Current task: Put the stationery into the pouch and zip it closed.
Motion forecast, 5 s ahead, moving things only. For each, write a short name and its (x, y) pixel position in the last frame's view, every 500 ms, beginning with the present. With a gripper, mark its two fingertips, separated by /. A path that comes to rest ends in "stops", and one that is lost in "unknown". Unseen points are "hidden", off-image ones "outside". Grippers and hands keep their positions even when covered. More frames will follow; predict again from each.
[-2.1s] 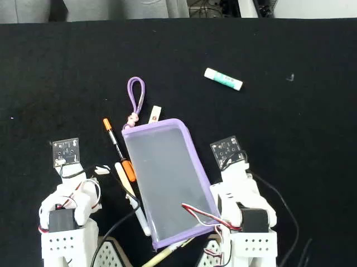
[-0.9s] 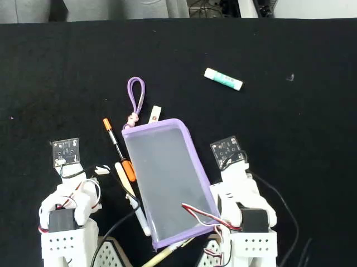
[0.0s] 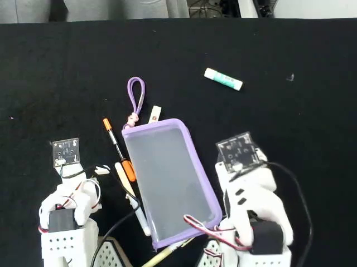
purple mesh zipper pouch: (170, 182) (170, 182) (170, 182) (170, 182) (170, 182) (170, 182) (170, 182) (170, 182) (170, 182) (170, 182) (170, 174)
right gripper: (230, 162)/(236, 160) (230, 122)/(237, 119) (185, 94)/(194, 90) (139, 98)/(153, 91) (136, 96)/(157, 87) (134, 96)/(155, 88) (132, 97)/(152, 90) (130, 98)/(149, 92) (132, 99)/(144, 96) (134, 96)/(139, 95) (131, 72)/(136, 70)

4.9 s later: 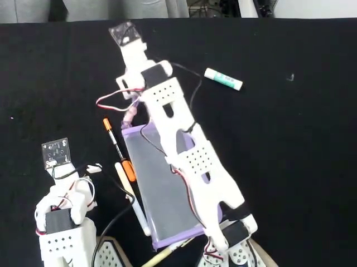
purple mesh zipper pouch: (170, 181) (170, 152) (162, 150) (164, 135) (165, 119) (172, 116) (180, 118) (184, 128) (171, 137) (162, 140) (162, 140)
left gripper: (75, 185)/(69, 186) (75, 185)/(69, 186) (75, 185)/(69, 186) (75, 185)/(69, 186) (75, 185)/(69, 186) (75, 185)/(69, 186) (75, 185)/(69, 186) (75, 185)/(69, 186) (75, 185)/(69, 186) (69, 164)/(62, 165) (75, 133)/(69, 136)
right gripper: (132, 86)/(137, 84) (128, 34)/(134, 32) (112, 22)/(120, 18) (133, 13)/(142, 10) (154, 3)/(164, 2) (180, 1)/(192, 0) (199, 0)/(211, 0) (181, 2)/(192, 0) (163, 22)/(172, 18) (155, 36)/(164, 31) (156, 37)/(165, 32)

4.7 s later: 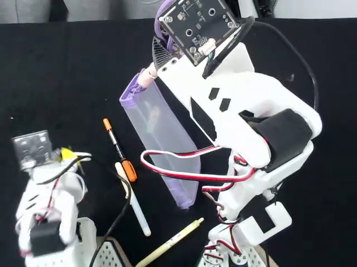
purple mesh zipper pouch: (162, 140) (162, 140) (162, 140) (163, 141) (160, 146) (158, 140) (156, 133) (157, 140) (163, 152) (170, 164) (172, 172)
yellow pen: (170, 243) (170, 243) (170, 243) (170, 243) (170, 243) (170, 243) (170, 243) (170, 243) (170, 243) (171, 246) (174, 250)
left gripper: (65, 149)/(58, 151) (82, 122)/(77, 126) (99, 95)/(95, 101) (118, 92)/(114, 99) (128, 101)/(124, 108) (89, 107)/(85, 114) (39, 114)/(37, 120) (33, 125)/(32, 131) (39, 131)/(37, 137) (45, 129)/(43, 136) (59, 133)/(56, 139)
right gripper: (156, 37)/(165, 32) (156, 37)/(165, 32) (156, 37)/(165, 32) (161, 51)/(169, 47) (162, 69)/(170, 65) (167, 82)/(174, 78) (173, 95)/(179, 90) (164, 115)/(169, 110) (156, 134)/(161, 129) (158, 145)/(163, 140) (162, 150)/(166, 145)

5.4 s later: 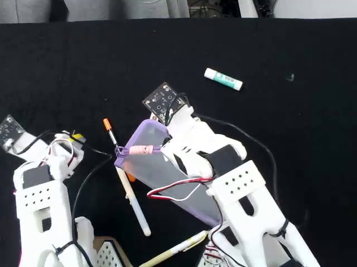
purple mesh zipper pouch: (172, 174) (178, 167) (184, 161) (198, 157) (194, 151) (183, 147) (175, 145) (166, 144) stops
left gripper: (83, 136)/(79, 142) (86, 119)/(82, 126) (89, 102)/(86, 109) (88, 90)/(85, 97) (88, 89)/(85, 97) (75, 93)/(72, 100) (53, 99)/(51, 107) (31, 106)/(30, 113) stops
right gripper: (163, 151)/(168, 146) (159, 122)/(165, 117) (156, 92)/(162, 88) (157, 55)/(165, 50) (144, 28)/(154, 23) (137, 45)/(146, 40) (136, 84)/(143, 80) (136, 124)/(141, 120) (135, 127)/(140, 122) (132, 130)/(138, 125) (124, 134)/(128, 127)

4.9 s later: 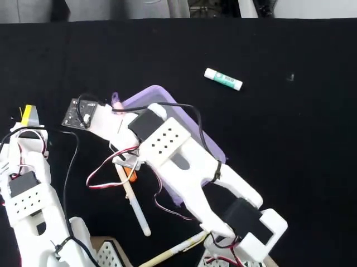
purple mesh zipper pouch: (166, 144) (166, 144) (166, 144) (166, 144) (165, 149) (165, 148) (165, 141) (163, 125) (160, 116) (162, 120) (165, 126)
left gripper: (31, 106)/(30, 113) (31, 106)/(30, 113) (31, 106)/(30, 113) (31, 106)/(30, 113) (31, 106)/(30, 113) (31, 106)/(30, 113) (31, 106)/(30, 113) (32, 105)/(32, 112) (40, 102)/(38, 110) (39, 103)/(38, 110) (62, 81)/(59, 89)
right gripper: (124, 133)/(128, 127) (124, 141)/(131, 125) (122, 125)/(134, 112) (119, 117)/(133, 106) (120, 115)/(126, 111) (118, 105)/(123, 100) (123, 84)/(128, 79) (128, 70)/(134, 66) (134, 65)/(141, 61) (143, 83)/(150, 78) (153, 106)/(160, 101)

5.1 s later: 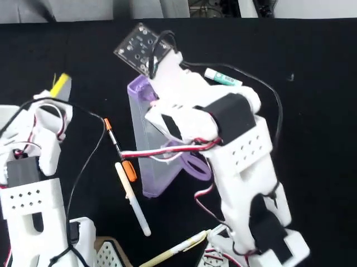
purple mesh zipper pouch: (166, 127) (167, 126) (166, 128) (166, 129) (166, 129) (167, 129) (164, 130) (160, 131) (157, 132) (158, 133) (158, 134)
left gripper: (68, 75)/(65, 83) (102, 65)/(98, 75) (131, 75)/(125, 88) (142, 87)/(135, 100) (145, 96)/(138, 108) (149, 104)/(141, 115) (146, 107)/(140, 118) (140, 106)/(137, 119) (137, 106)/(135, 119) (142, 110)/(139, 121) (145, 117)/(141, 125)
right gripper: (156, 111)/(162, 106) (157, 127)/(163, 121) (155, 132)/(162, 126) (154, 134)/(161, 129) (154, 134)/(160, 129) (154, 134)/(160, 129) (153, 135)/(159, 129) (151, 136)/(157, 131) (149, 138)/(155, 132) stops

